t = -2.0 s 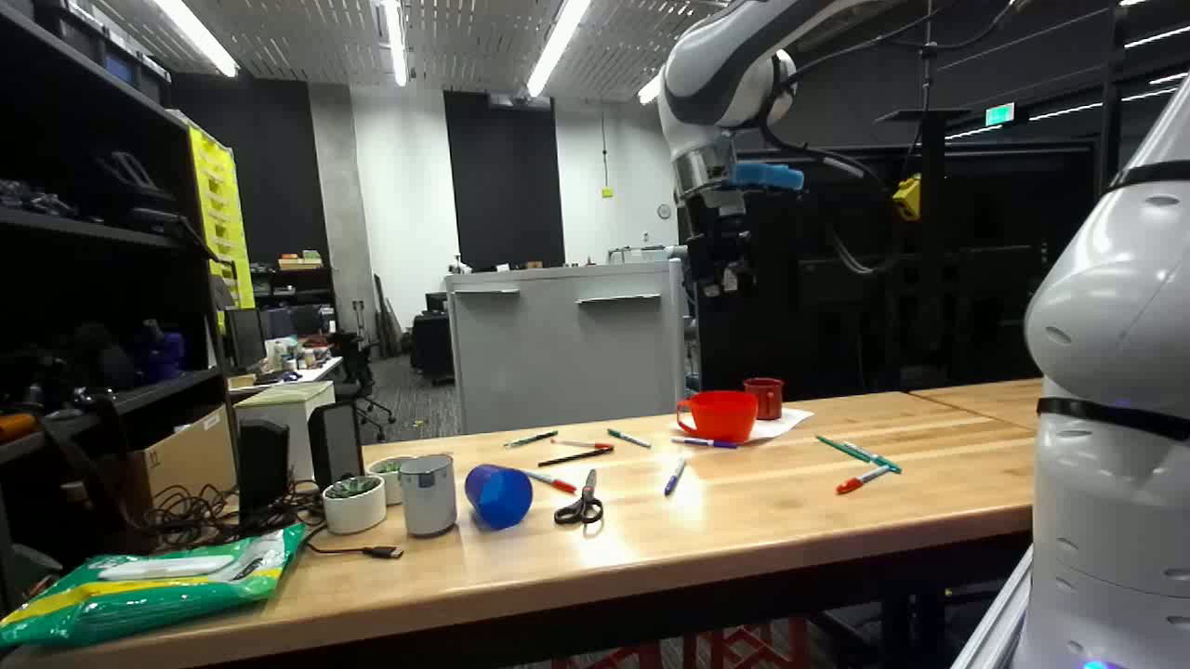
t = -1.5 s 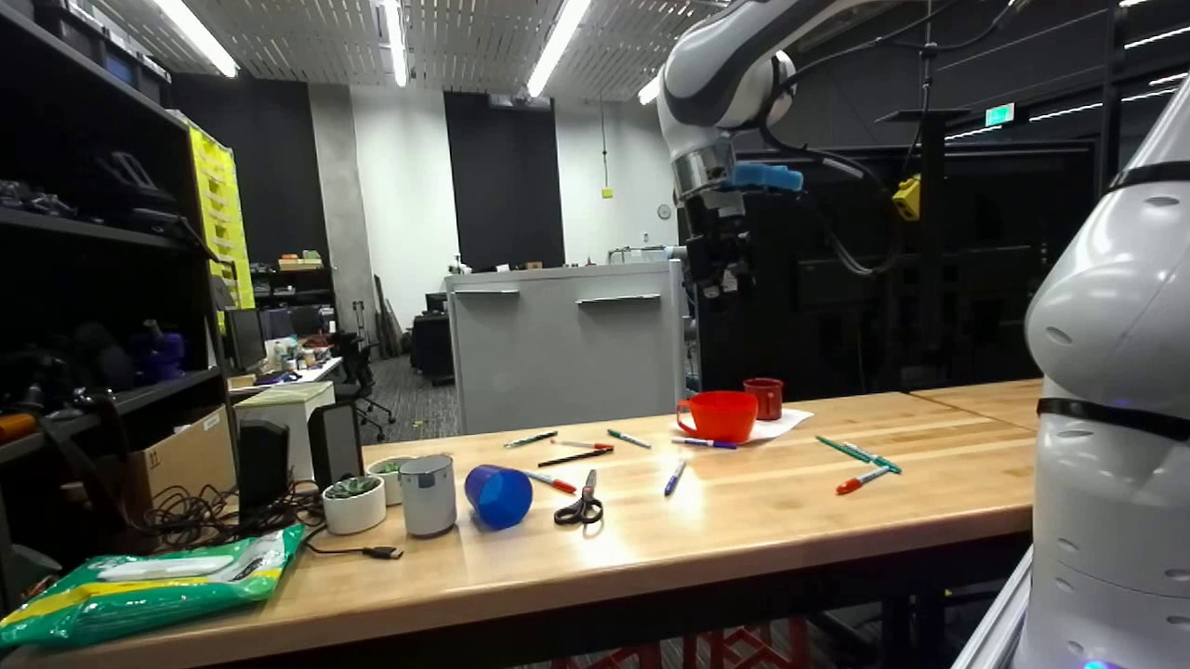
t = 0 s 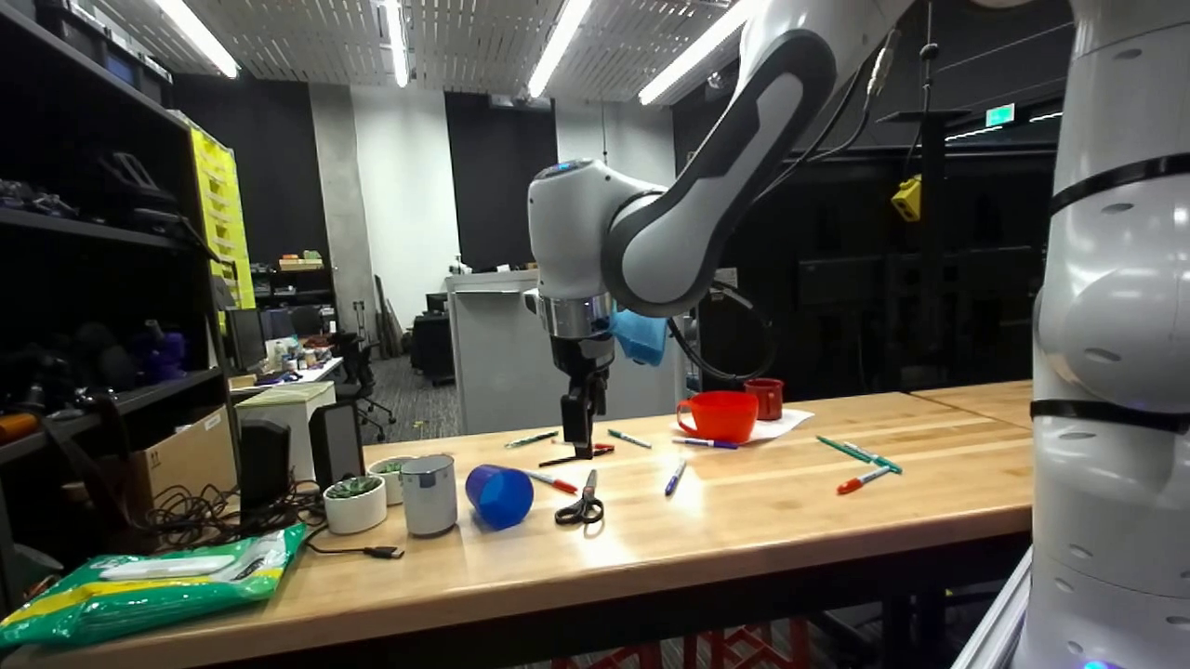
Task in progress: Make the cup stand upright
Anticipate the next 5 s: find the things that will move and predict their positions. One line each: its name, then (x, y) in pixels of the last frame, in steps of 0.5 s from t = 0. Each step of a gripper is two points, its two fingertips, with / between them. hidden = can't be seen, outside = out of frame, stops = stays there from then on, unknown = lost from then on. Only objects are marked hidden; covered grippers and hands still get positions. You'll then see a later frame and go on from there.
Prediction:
blue plastic cup: (498, 494) (498, 494) (498, 494) (498, 494) (498, 494) (498, 494) (498, 494) (486, 488) (498, 472) (516, 451) (538, 420)
gripper: (598, 416)/(585, 457) (594, 416)/(583, 458) (570, 435)/(566, 484) (539, 452)/(536, 503) (515, 461)/(512, 513) (505, 454)/(505, 505) (502, 454)/(504, 496) (499, 464)/(499, 480) (504, 452)/(504, 458) (524, 434)/(524, 437) (557, 410)/(555, 413)

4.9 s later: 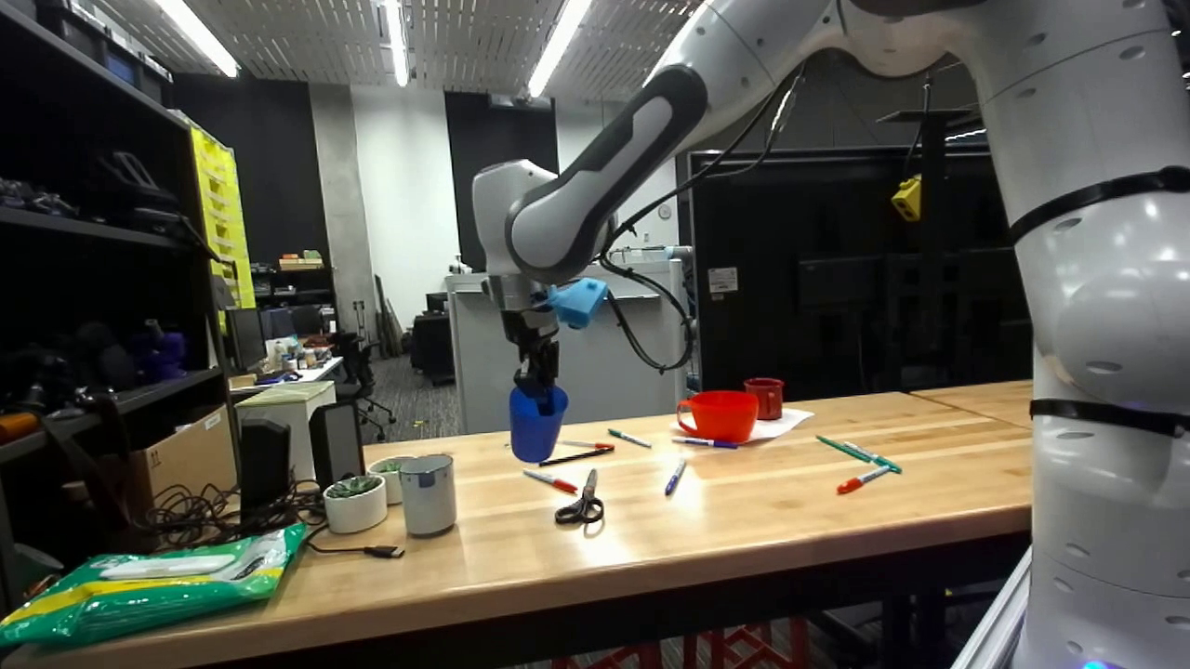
blue plastic cup: (535, 422) (551, 410) (538, 430) (524, 454) (502, 457) (493, 457) (495, 453) (495, 459) stops
gripper: (550, 413)/(548, 415) (569, 408)/(567, 409) (563, 438)/(560, 439) (546, 450)/(543, 451) (527, 449)/(524, 451) (518, 449)/(515, 451) (520, 446)/(516, 447) (518, 450)/(515, 451) (520, 459)/(510, 462) (509, 432)/(477, 441) (502, 362)/(460, 373)

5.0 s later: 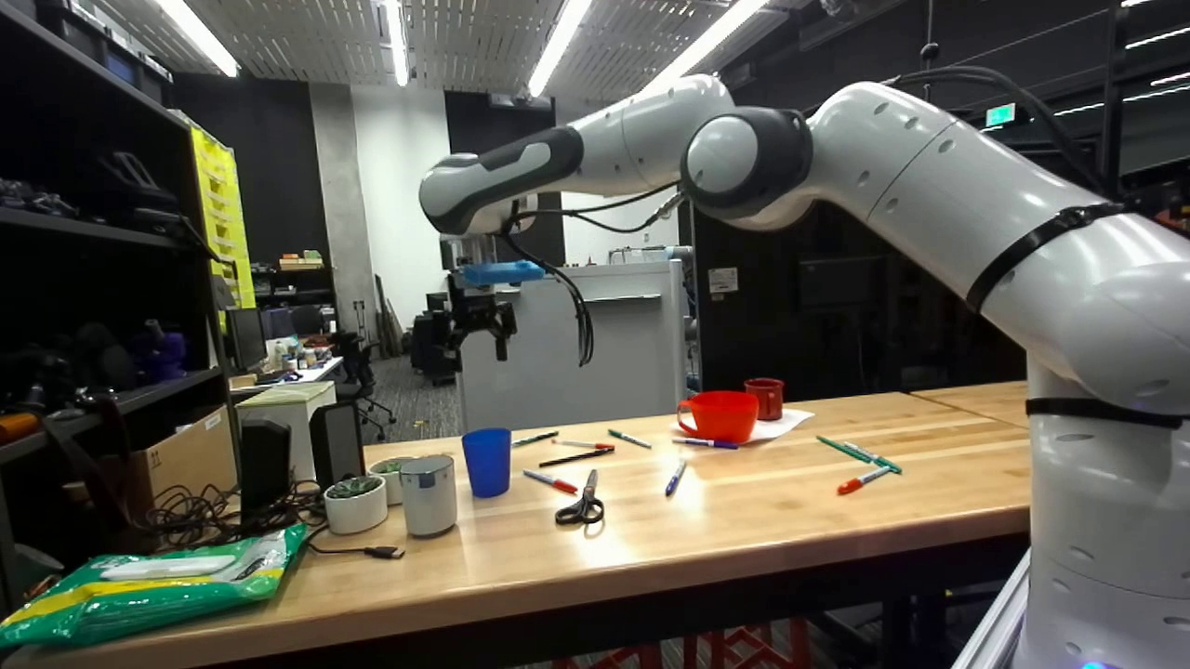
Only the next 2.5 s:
gripper: (502, 362)/(460, 373) (550, 301)/(511, 314) (583, 319)/(546, 332) (617, 349)/(580, 362) stops

